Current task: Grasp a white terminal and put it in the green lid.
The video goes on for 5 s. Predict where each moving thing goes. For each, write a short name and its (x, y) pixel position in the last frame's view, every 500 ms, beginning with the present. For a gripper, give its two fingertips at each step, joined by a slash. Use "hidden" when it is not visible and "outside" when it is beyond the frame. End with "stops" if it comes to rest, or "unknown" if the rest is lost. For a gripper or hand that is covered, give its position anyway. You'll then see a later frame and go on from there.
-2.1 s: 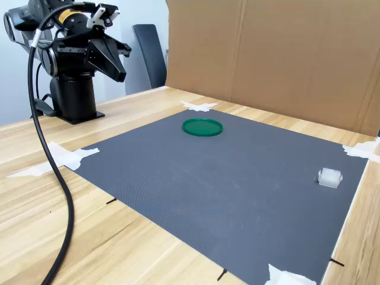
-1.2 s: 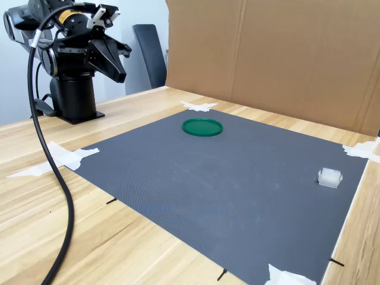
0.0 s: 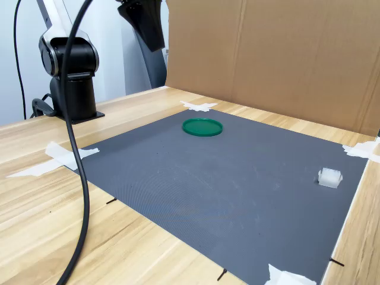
black robot gripper: (157, 49)/(159, 48) (201, 20)/(203, 20) (237, 4)/(239, 3) (273, 10)/(273, 8) (302, 8)/(303, 6) (304, 31)/(304, 29) (317, 62)/(316, 60) (328, 93)/(327, 90) (331, 123)/(330, 120) (333, 139)/(329, 132) (336, 146)/(327, 130)

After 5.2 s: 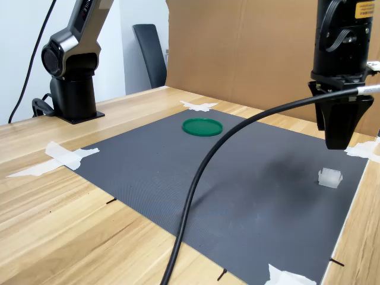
white terminal block: (330, 178) (330, 178) (330, 178) (330, 178) (330, 178) (330, 178) (330, 178) (329, 177) hidden (334, 93) hidden
black robot gripper: (337, 148)/(327, 130) (338, 163)/(328, 142) (336, 175)/(328, 154) (335, 188)/(327, 165) (331, 196)/(324, 172) (331, 193)/(324, 175) (330, 190)/(325, 178) (328, 188)/(325, 179) (337, 157)/(333, 149) (333, 110)/(329, 105) (251, 97)/(248, 94)

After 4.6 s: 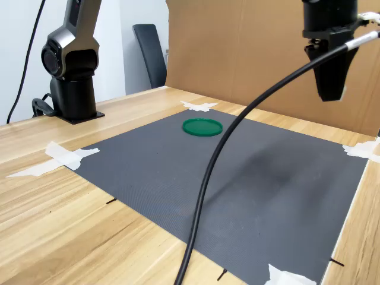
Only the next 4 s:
white terminal block: (334, 93) hidden hidden (197, 114) (199, 122) stops
black robot gripper: (331, 100)/(328, 96) (230, 96)/(229, 93) (210, 109)/(206, 107) (200, 119)/(194, 117) (206, 120)/(198, 116) (215, 91)/(206, 86) (227, 21)/(219, 18) outside (130, 38)/(132, 36)

